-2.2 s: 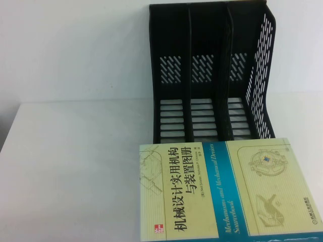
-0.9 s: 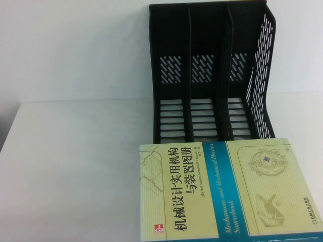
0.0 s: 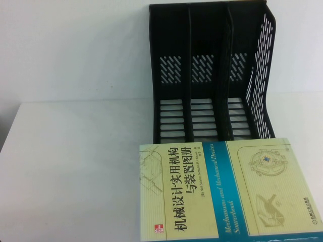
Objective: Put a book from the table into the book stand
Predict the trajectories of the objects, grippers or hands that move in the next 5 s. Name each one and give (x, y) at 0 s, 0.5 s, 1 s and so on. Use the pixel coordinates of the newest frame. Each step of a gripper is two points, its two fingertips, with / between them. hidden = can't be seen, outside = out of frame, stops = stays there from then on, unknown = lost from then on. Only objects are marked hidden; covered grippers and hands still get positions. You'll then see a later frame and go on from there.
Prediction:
yellow and blue hardcover book: (223, 190) (223, 190) (223, 190) (223, 190) (223, 190) (223, 190) (223, 190) (223, 190) (222, 190) (220, 190) (214, 191)
robot's left gripper: outside outside outside outside outside outside outside (12, 144)/(12, 144) (84, 151)/(84, 151) (83, 149)/(83, 149) (74, 165)/(74, 165)
robot's right gripper: outside outside outside outside outside outside outside outside outside outside (290, 182)/(290, 182)

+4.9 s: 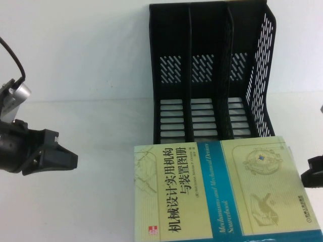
yellow and blue hardcover book: (218, 190) (199, 193) (195, 194) (195, 194) (195, 193) (191, 184) (173, 136) (156, 88) (148, 58) (148, 40) (132, 27)
robot's left gripper: (78, 163)/(78, 163) (68, 170)/(77, 165) (92, 183)/(106, 172) (107, 190)/(118, 172) (129, 198)/(138, 178) (137, 191)/(141, 182) (119, 100)/(124, 94) (119, 17)/(128, 11) outside outside outside
robot's right gripper: (302, 182)/(302, 182) (281, 186)/(281, 186) (293, 162)/(293, 162) (295, 171)/(295, 171) (297, 177)/(297, 177) (297, 177)/(297, 177) (289, 171)/(289, 171) (285, 161)/(285, 161) (284, 161)/(285, 161) (285, 161)/(286, 161) (283, 164)/(283, 164)

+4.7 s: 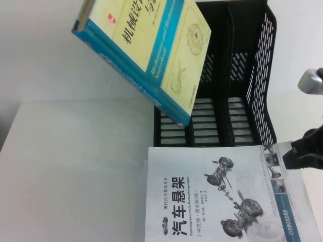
yellow and blue hardcover book: (147, 32) (121, 24) (141, 27) (144, 42) (147, 57) (150, 72) (160, 73) stops
robot's left gripper: outside outside outside outside (138, 18)/(148, 17) (133, 13)/(147, 12) outside outside (62, 71)/(62, 71) (55, 102)/(55, 102) (45, 100)/(45, 100)
robot's right gripper: (284, 163)/(284, 163) (283, 164)/(283, 164) (283, 164)/(283, 164) (282, 164)/(282, 164) (282, 164)/(282, 164) (282, 164)/(282, 164) (296, 161)/(296, 161) outside outside outside outside

